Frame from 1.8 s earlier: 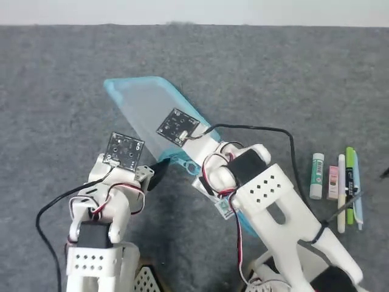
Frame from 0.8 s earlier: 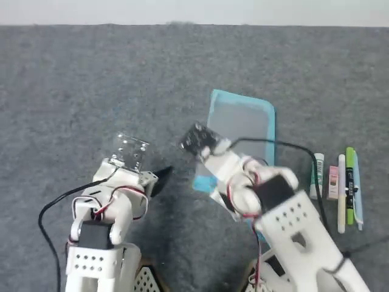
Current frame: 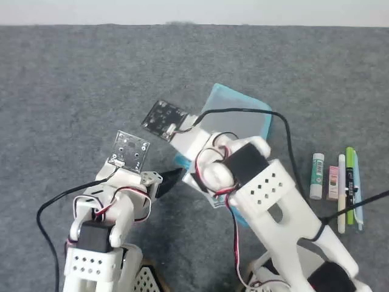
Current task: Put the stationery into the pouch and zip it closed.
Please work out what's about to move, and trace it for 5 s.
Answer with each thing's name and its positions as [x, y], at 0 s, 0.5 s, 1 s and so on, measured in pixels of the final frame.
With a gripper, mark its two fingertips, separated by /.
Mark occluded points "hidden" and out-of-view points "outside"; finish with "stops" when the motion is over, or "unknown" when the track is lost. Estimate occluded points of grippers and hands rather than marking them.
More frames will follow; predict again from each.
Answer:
blue mesh zipper pouch: [226, 135] [222, 142] [219, 149] [219, 149] [219, 149] [219, 148] [222, 140] [229, 135] [229, 137] [227, 140] [230, 147]
left gripper: [143, 147]/[184, 169] [144, 148]/[184, 170] [146, 150]/[184, 172] [97, 144]/[144, 151] [89, 144]/[136, 146] [89, 144]/[136, 146] [89, 144]/[136, 146] [120, 144]/[164, 156] [134, 144]/[179, 162] [141, 145]/[188, 167] [153, 150]/[193, 169]
right gripper: [193, 173]/[197, 170] [190, 184]/[199, 177] [187, 196]/[201, 185] [186, 200]/[203, 187] [185, 204]/[198, 193] [189, 202]/[194, 197] [203, 186]/[207, 182] [205, 170]/[208, 167] [201, 173]/[205, 170] [199, 179]/[203, 176] [192, 195]/[196, 192]

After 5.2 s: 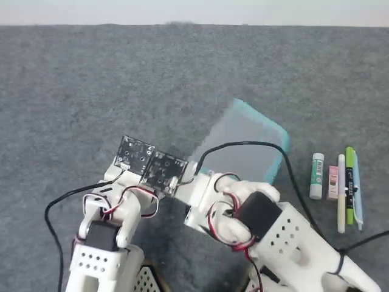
blue mesh zipper pouch: [232, 152] [231, 159] [204, 136] [186, 123] [182, 125] stops
light blue pen: [358, 190] [358, 190] [358, 190] [358, 190] [358, 190] [358, 190] [358, 190] [357, 189] [356, 187] [351, 183] [329, 172]
green and black highlighter: [349, 186] [349, 186] [349, 186] [349, 186] [349, 186] [349, 186] [349, 186] [349, 186] [347, 185] [340, 186] [329, 188]
white pen: [342, 193] [342, 193] [342, 193] [342, 193] [342, 193] [342, 193] [342, 193] [341, 193] [339, 193] [333, 193] [323, 195]
pink eraser: [333, 182] [333, 182] [333, 182] [333, 182] hidden [333, 182] [333, 182] [333, 182] [332, 182] [326, 182] [314, 184]
green and white glue stick: [317, 176] [317, 176] hidden hidden [317, 176] [317, 176] [317, 176] [317, 176] [317, 176] [312, 175] [292, 172]
left gripper: [156, 152]/[192, 169] [162, 153]/[171, 157] [148, 150]/[155, 151] [139, 147]/[144, 148] [137, 148]/[142, 149] stops
right gripper: [187, 206]/[191, 202] [187, 207]/[191, 203] [227, 172]/[230, 169] [266, 154]/[272, 151] [303, 161]/[316, 158] [338, 177]/[355, 173] [353, 190]/[370, 185] [353, 192]/[369, 188] [351, 192]/[363, 188] [348, 188]/[355, 186] [327, 180]/[334, 178]

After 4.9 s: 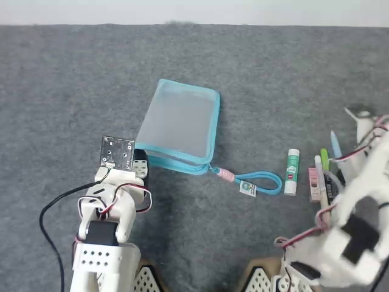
blue mesh zipper pouch: [180, 126] [180, 126] [179, 126] [181, 122] [182, 118] [176, 118] [166, 120] [160, 117] stops
light blue pen: [343, 170] [276, 181] [208, 192] [209, 164] [210, 136] hidden hidden [184, 117] stops
left gripper: [136, 148]/[141, 149] [135, 147]/[140, 148] [134, 147]/[139, 147] [146, 148]/[151, 149] [158, 150]/[163, 151] [147, 147]/[152, 149] [125, 143]/[130, 144] [124, 142]/[128, 142] [126, 146]/[131, 147] stops
right gripper: [341, 179]/[348, 176] [272, 186]/[278, 182] [204, 193]/[208, 187] [203, 163]/[209, 158] [203, 134]/[209, 130] [210, 130]/[219, 125] [238, 150]/[249, 143] [310, 188]/[324, 183] [314, 194]/[328, 189] [324, 195]/[338, 191] [331, 195]/[341, 192]

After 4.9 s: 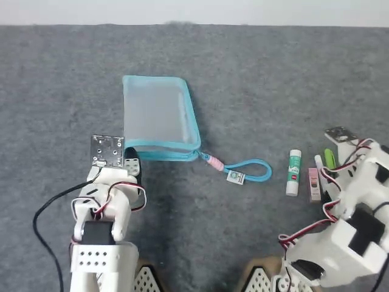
blue mesh zipper pouch: [160, 118] [161, 118] [162, 117] [167, 117] [172, 117] [173, 117] [172, 116] [164, 114] [169, 116] [174, 118] [179, 119]
light blue pen: [184, 119] [185, 118] [187, 117] [191, 117] [195, 117] hidden hidden hidden hidden hidden [194, 111]
green and black highlighter: [336, 187] [335, 188] [335, 188] [293, 182] [242, 169] [218, 154] [196, 137] [180, 116] [181, 113] [182, 110] [182, 108]
left gripper: [126, 146]/[130, 147] [128, 146]/[133, 147] [131, 146]/[135, 147] [139, 146]/[143, 147] [146, 146]/[151, 148] [149, 148]/[153, 149] [152, 149]/[157, 150] [157, 151]/[161, 153] [156, 151]/[160, 153] stops
right gripper: [331, 195]/[342, 192] [331, 194]/[341, 191] [332, 194]/[341, 191] [293, 188]/[300, 184] [242, 175]/[249, 169] [214, 154]/[221, 149] [191, 135]/[198, 130] [183, 123]/[193, 117] [229, 148]/[240, 143] [275, 173]/[287, 169] [321, 198]/[334, 194]

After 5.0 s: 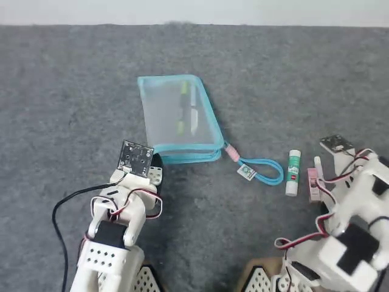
blue mesh zipper pouch: [179, 119] [179, 119] [179, 119] [179, 119] [177, 119] [173, 118] [170, 118] [167, 119] [170, 122] [173, 120] [173, 120]
light blue pen: [194, 111] [194, 111] [194, 111] [194, 111] [194, 111] hidden hidden [185, 111] [192, 117] [195, 114] [195, 114]
green and black highlighter: [182, 108] [182, 108] [182, 108] [182, 108] [182, 107] [179, 107] [174, 107] [170, 106] [181, 113] stops
white pen: [323, 196] [324, 189] [291, 181] [230, 175] [210, 160] [196, 136] [188, 134] [181, 131] [187, 126] [190, 124] [190, 124]
left gripper: [153, 151]/[157, 153] [153, 151]/[157, 153] [153, 151]/[157, 153] [153, 151]/[157, 153] [153, 151]/[157, 153] [150, 151]/[154, 153] [142, 151]/[146, 152] [134, 150]/[139, 151] [131, 147]/[135, 149] [142, 151]/[146, 153] [142, 151]/[146, 153]
right gripper: [321, 198]/[334, 194] [322, 194]/[332, 190] [292, 189]/[298, 185] [232, 182]/[237, 177] [204, 159]/[210, 154] [205, 138]/[213, 134] [232, 145]/[242, 140] [260, 152]/[272, 147] [300, 187]/[315, 183] [301, 192]/[317, 189] [302, 193]/[318, 189]

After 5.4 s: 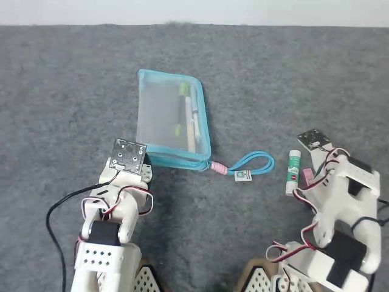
blue mesh zipper pouch: [173, 120] [173, 120] [173, 120] [175, 119] [178, 118] [179, 118] [170, 116] [159, 113] [175, 118] stops
white pen: [190, 124] [190, 124] [190, 124] [193, 122] hidden hidden hidden hidden [190, 114] stops
pink eraser: [312, 186] [312, 184] [309, 181] [266, 180] hidden hidden hidden hidden [171, 111] [175, 107] [175, 107]
left gripper: [142, 151]/[146, 153] [142, 152]/[146, 154] [141, 151]/[145, 153] [143, 149]/[148, 150] [148, 148]/[153, 149] [152, 148]/[157, 150] [151, 148]/[156, 149] [150, 147]/[155, 148] [148, 149]/[153, 151] [145, 149]/[149, 150] [145, 150]/[149, 151]
right gripper: [307, 193]/[321, 189] [308, 192]/[320, 187] [306, 189]/[317, 184] [265, 188]/[274, 182] [219, 174]/[226, 167] [185, 151]/[193, 144] [170, 137]/[180, 130] [160, 127]/[173, 117] [228, 140]/[243, 134] [291, 189]/[307, 184] [282, 179]/[301, 175]

